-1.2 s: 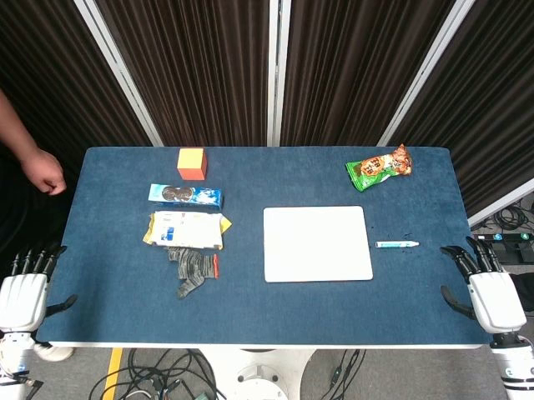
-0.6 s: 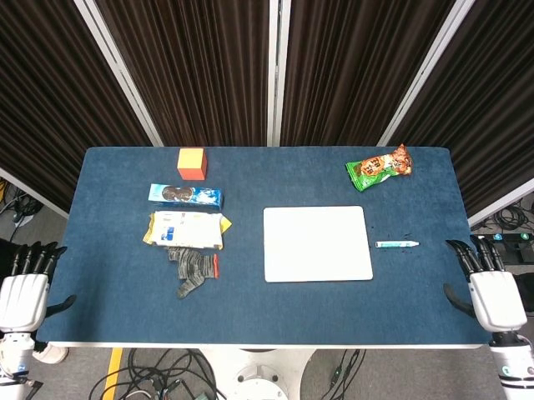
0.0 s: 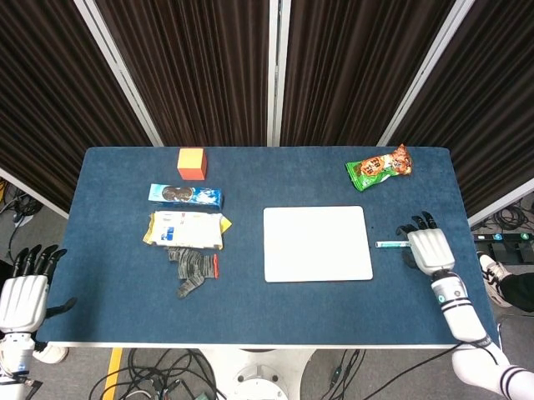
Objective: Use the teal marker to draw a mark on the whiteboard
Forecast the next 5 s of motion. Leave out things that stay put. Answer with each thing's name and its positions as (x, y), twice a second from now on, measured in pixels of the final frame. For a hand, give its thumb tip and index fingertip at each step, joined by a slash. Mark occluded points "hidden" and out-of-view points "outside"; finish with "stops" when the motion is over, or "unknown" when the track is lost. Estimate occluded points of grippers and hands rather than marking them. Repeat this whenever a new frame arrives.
teal marker: (397, 244) (397, 244) (390, 244) (356, 242) (321, 234) (303, 239) (293, 244) (295, 233) (304, 239) (340, 240) (390, 238)
right robot hand: (405, 252)/(397, 231) (390, 249)/(383, 231) (381, 248)/(375, 232) (347, 244)/(344, 233) (315, 232)/(312, 222) (298, 238)/(295, 229) (289, 244)/(285, 235) (290, 233)/(287, 223) (295, 238)/(293, 229) (332, 240)/(329, 231) (382, 242)/(376, 230)

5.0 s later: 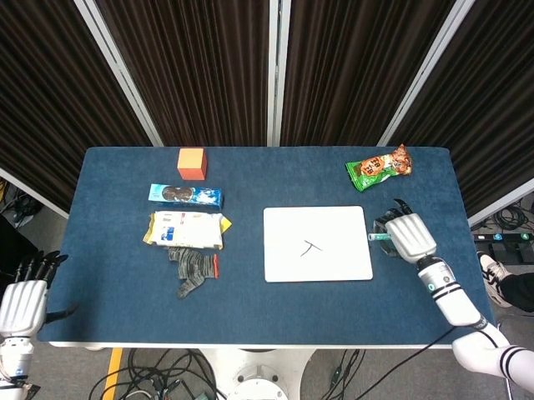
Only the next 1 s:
teal marker: (390, 238) (414, 242) (397, 244)
right robot hand: (382, 242)/(376, 230) (403, 247)/(396, 232) (386, 248)/(375, 233)

